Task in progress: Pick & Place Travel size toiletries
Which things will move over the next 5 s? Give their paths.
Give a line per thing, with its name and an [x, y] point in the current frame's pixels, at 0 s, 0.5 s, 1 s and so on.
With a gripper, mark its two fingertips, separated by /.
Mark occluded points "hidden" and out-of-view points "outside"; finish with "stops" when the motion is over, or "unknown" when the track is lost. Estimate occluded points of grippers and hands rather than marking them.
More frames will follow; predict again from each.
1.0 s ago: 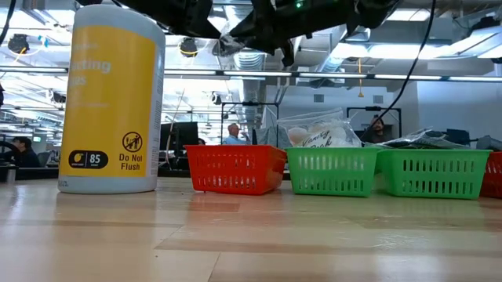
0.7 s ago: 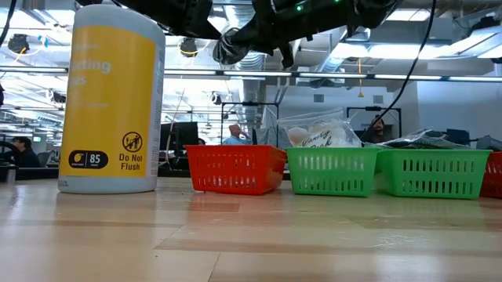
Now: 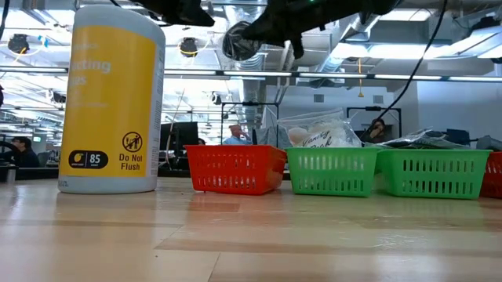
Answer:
dark item in clear plastic bag: [242, 40] [294, 54] [372, 58] [416, 65] [432, 110] [430, 123] [423, 131] [418, 143] stops
robot's left gripper: [214, 26]/[215, 26] [210, 1]/[214, 0] outside outside outside outside outside outside outside outside outside
robot's right gripper: [241, 37]/[242, 38] [287, 50]/[288, 51] [369, 52]/[369, 53] [409, 58]/[410, 59] [428, 106]/[429, 106] [418, 124]/[419, 123] [412, 123]/[416, 122] [406, 123]/[414, 121] [370, 89]/[380, 85] [381, 38]/[386, 39] [422, 4]/[421, 9]

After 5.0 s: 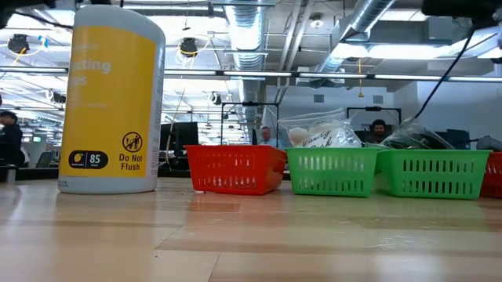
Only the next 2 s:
robot's left gripper: outside outside [108, 12]/[99, 5] [96, 17]/[84, 10] [78, 0]/outside
robot's right gripper: [419, 5]/[418, 10] [446, 16]/[442, 22] [448, 31]/[443, 38] [451, 72]/[446, 78] [451, 73]/[446, 78]

